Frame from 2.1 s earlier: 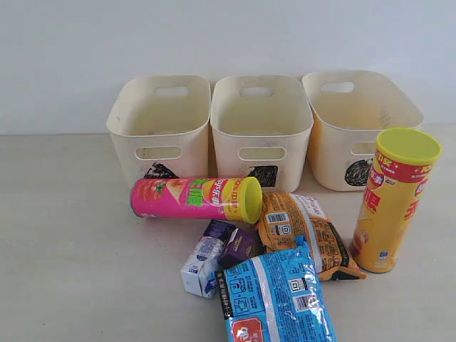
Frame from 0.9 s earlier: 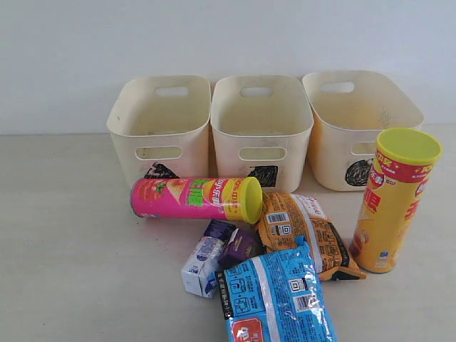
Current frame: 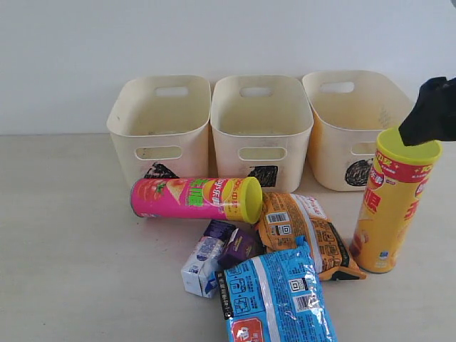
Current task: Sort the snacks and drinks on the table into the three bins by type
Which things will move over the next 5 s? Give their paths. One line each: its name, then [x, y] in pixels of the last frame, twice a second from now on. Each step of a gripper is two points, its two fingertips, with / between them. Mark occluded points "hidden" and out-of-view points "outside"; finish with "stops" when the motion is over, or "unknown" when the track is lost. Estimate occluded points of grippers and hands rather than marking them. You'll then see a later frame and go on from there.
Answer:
yellow chip can: [392, 202] [392, 202] [388, 198] [380, 161] [322, 93] [206, 65] [160, 93] [164, 127] [176, 133] [180, 135] [175, 135]
robot's right gripper: [406, 134]/outside [368, 184]/[427, 171] [349, 172]/[404, 160] [363, 152]/[407, 141] [306, 9]/[357, 7] [159, 6]/outside [123, 74]/[163, 51] [130, 109]/[178, 81] [132, 67]/[183, 47] [179, 140]/[180, 140] [276, 203]/[276, 203]

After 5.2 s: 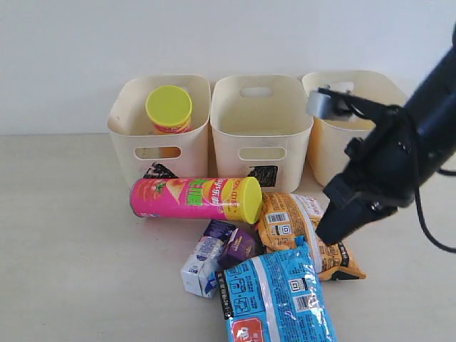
blue snack bag: [276, 305] [276, 305] [276, 305] [277, 305] [277, 305] [278, 305] [275, 292] [270, 275] [298, 226] [374, 127] [428, 52]
robot's right gripper: [318, 236]/[318, 235] [310, 288]/[340, 290] [296, 296]/[333, 300] [279, 320]/[306, 319] [275, 312]/[298, 306] [276, 314]/[296, 308] [283, 312]/[285, 311] [274, 295]/[275, 294] [274, 195]/[275, 194] [384, 35]/[387, 35] [432, 48]/[436, 47]

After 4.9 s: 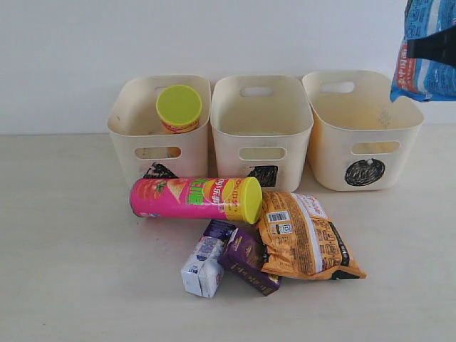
blue snack bag: [435, 48] [400, 68] [384, 88] [373, 108] [369, 116] stops
robot's right gripper: [442, 42]/[446, 42] [397, 61]/[400, 60] [371, 79]/[412, 75] [359, 54]/[361, 54] [381, 109]/[381, 109] [399, 216]/[399, 215] [370, 314]/[370, 314] [313, 268]/[313, 268] [309, 321]/[329, 256] [303, 312]/[319, 245] [306, 294]/[322, 233]

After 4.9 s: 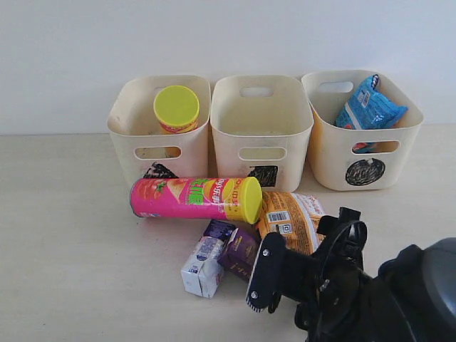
orange snack bag: [306, 237] [305, 233] [303, 225] [299, 217] [300, 212] [305, 188] [321, 134] [368, 76] [389, 61] [374, 80] [347, 111]
pink chip can: [196, 199] [195, 199] [193, 199] [188, 202] stops
robot's right gripper: [310, 299]/[325, 237] [307, 279]/[328, 223] [292, 276]/[311, 227] [291, 255]/[303, 221] [291, 247]/[300, 226] [296, 202]/[303, 193] [311, 146]/[321, 137] [364, 70]/[374, 66] [407, 48]/[411, 49] [374, 72]/[376, 73] [353, 79]/[382, 91]

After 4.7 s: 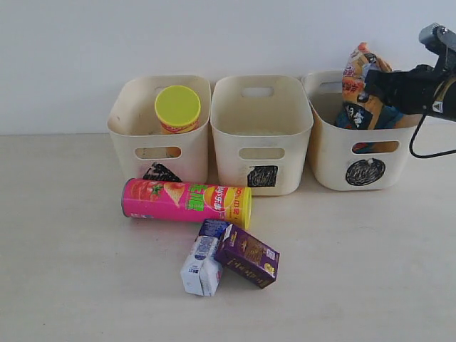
orange snack bag: [366, 91] [334, 124] stops
purple drink carton: [247, 256] [247, 256] [247, 256] [247, 256] [247, 256] [247, 256] [247, 256] [247, 256] [247, 253] [247, 246] [244, 219]
robot's right gripper: [368, 85]/[369, 86] [358, 67]/[387, 75] [391, 62]/[391, 62] outside [391, 176]/[391, 176] [304, 246]/[314, 231] [260, 276]/[276, 226] [253, 294]/[269, 244] [248, 296]/[263, 246] [237, 258]/[248, 235] [233, 239]/[245, 215]

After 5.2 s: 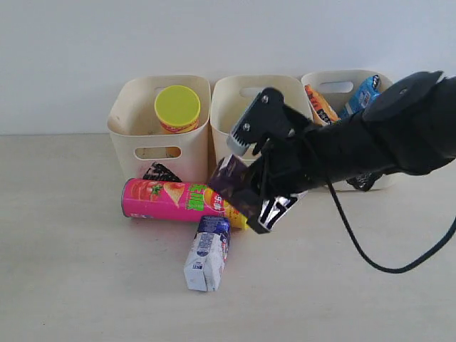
purple drink carton: [239, 187] [267, 80] [272, 56] [259, 99] [251, 119] [242, 138] [239, 146] stops
robot's right gripper: [231, 203]/[245, 179] [278, 75]/[301, 56] [259, 56]/[282, 42] [254, 101]/[275, 89] [260, 95]/[279, 86] [326, 102]/[326, 102] [357, 134]/[357, 134] outside outside outside outside

